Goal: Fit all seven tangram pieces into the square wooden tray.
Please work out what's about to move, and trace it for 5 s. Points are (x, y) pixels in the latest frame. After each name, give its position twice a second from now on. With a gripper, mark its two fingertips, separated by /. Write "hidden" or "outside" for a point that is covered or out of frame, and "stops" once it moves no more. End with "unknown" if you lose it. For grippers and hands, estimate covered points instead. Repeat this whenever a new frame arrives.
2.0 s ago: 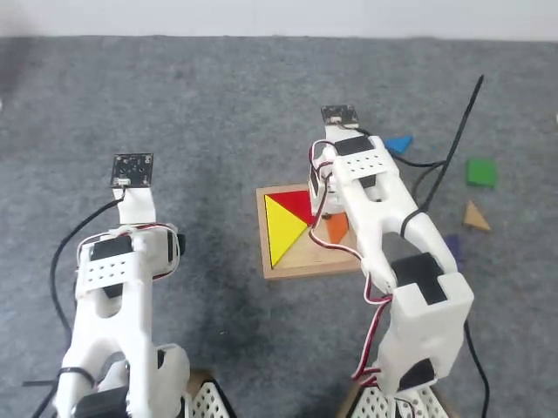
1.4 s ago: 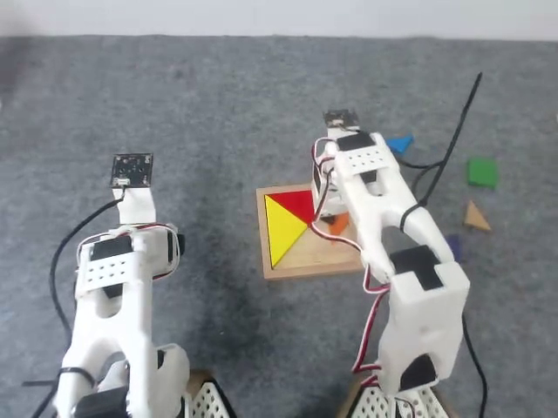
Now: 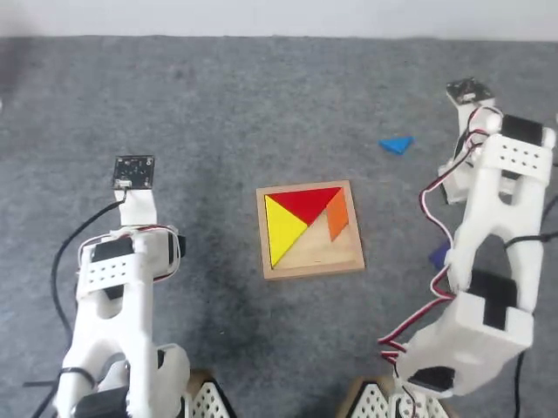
right gripper: (459, 199)/(478, 197) (453, 239)/(477, 228) (455, 235)/(478, 225) (457, 221)/(478, 216) (452, 211)/(474, 211) (446, 206)/(469, 212) (450, 205)/(471, 213) (453, 204)/(473, 215) (456, 203)/(475, 216) (458, 201)/(476, 215) (459, 200)/(476, 215)

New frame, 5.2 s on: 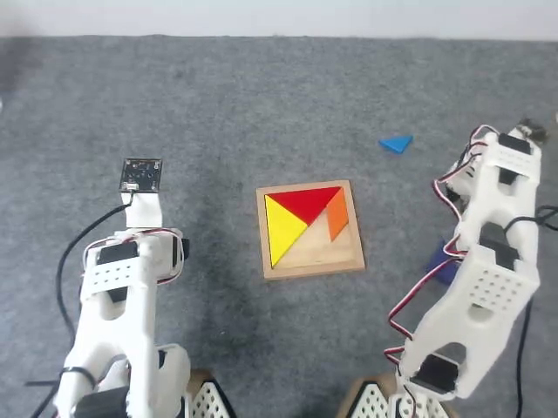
right gripper: (459, 199)/(476, 214) (465, 191)/(477, 210) (465, 191)/(477, 210) (485, 205)/(497, 219) (477, 195)/(492, 209) (470, 192)/(485, 205) (468, 195)/(483, 208) (473, 192)/(489, 204) (478, 194)/(493, 206) (466, 205)/(484, 217) (473, 195)/(491, 206)

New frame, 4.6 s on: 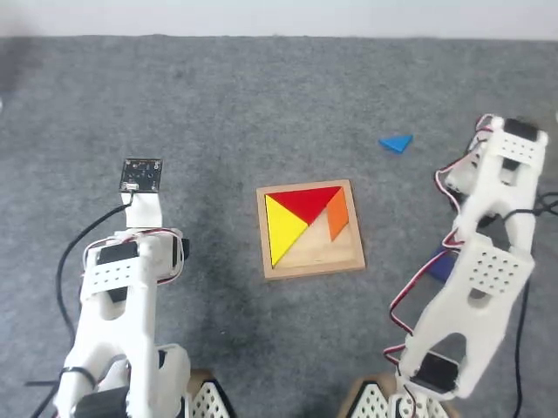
small tan triangle: hidden hidden hidden hidden hidden hidden hidden hidden hidden (426, 185) (363, 218)
right gripper: (462, 207)/(481, 219) (476, 192)/(493, 203) (477, 190)/(495, 199) (491, 197)/(509, 208) (478, 206)/(498, 217) (477, 205)/(497, 215) (478, 201)/(498, 210) (488, 202)/(507, 211) (471, 199)/(491, 206) (412, 182)/(434, 185) (348, 218)/(370, 214)

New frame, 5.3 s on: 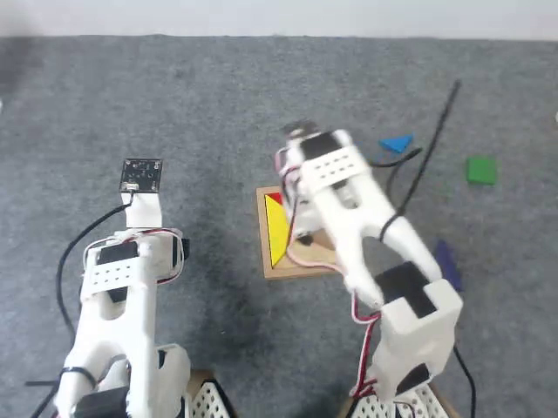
square wooden tray: (310, 230) (310, 230) (310, 230) (321, 226) (323, 226) (323, 226) (323, 226) (323, 226) (310, 231) (299, 233) (299, 233)
large yellow triangle: (282, 229) (282, 229) (282, 229) (294, 230) (297, 231) (297, 231) (297, 231) (297, 231) (282, 231) (274, 231) (274, 231)
orange parallelogram: hidden hidden hidden hidden hidden hidden hidden (347, 212) (337, 223) (329, 231) (329, 231)
small tan triangle: (323, 239) (314, 244) (318, 238) (323, 234) (330, 233) (331, 232) (331, 231) (331, 230) (317, 239) (306, 243) (306, 243)
left gripper: (153, 257)/(145, 257) (153, 257)/(145, 257) (153, 257)/(145, 257) (154, 257)/(145, 257) (154, 257)/(146, 257) (187, 242)/(169, 240) (228, 224)/(199, 218) (269, 206)/(228, 197) (248, 192)/(206, 192) (239, 186)/(194, 192) (234, 185)/(190, 195)
right gripper: (308, 240)/(330, 233) (297, 245)/(320, 237) (301, 239)/(324, 232) (304, 235)/(328, 228) (314, 236)/(337, 228) (336, 232)/(357, 223) (360, 226)/(380, 217) (385, 219)/(402, 211) (361, 238)/(377, 230) (355, 227)/(371, 221) (335, 243)/(349, 236)

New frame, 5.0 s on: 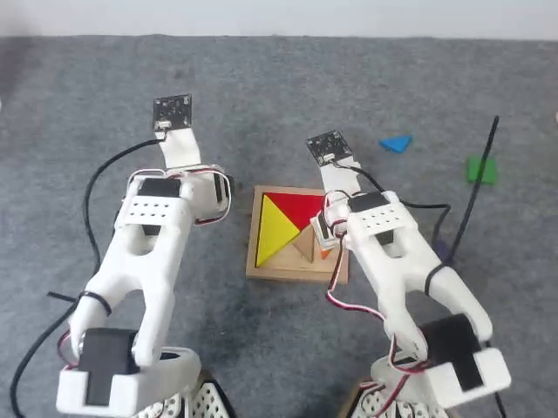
small tan triangle: (306, 243) (306, 243) (306, 243) (306, 243) hidden hidden hidden (313, 232) stops
right gripper: (335, 243)/(349, 236) (339, 237)/(354, 232) (340, 234)/(355, 228) (328, 245)/(343, 238) (308, 262)/(322, 254) (309, 253)/(322, 245) (319, 238)/(333, 231) (367, 217)/(382, 211) (449, 192)/(470, 187) (466, 180)/(496, 177) (463, 174)/(497, 174)

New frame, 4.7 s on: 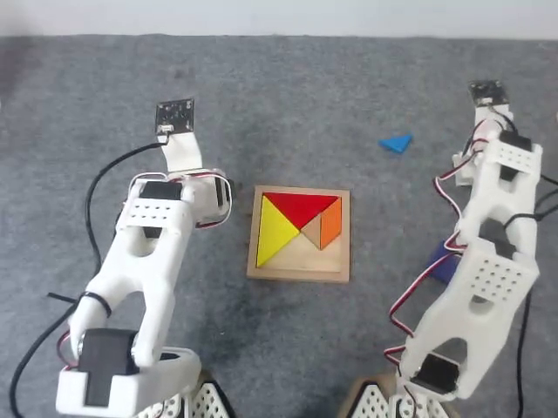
green square: hidden hidden hidden (407, 172) (372, 197) (313, 240) (302, 250) stops
right gripper: (464, 177)/(497, 176) (464, 173)/(497, 173) (457, 172)/(487, 171) (412, 174)/(441, 167) (360, 203)/(385, 190) (303, 250)/(323, 230) (293, 260)/(311, 238) (292, 262)/(313, 239) (311, 250)/(330, 229) (311, 249)/(328, 231) (305, 250)/(322, 233)

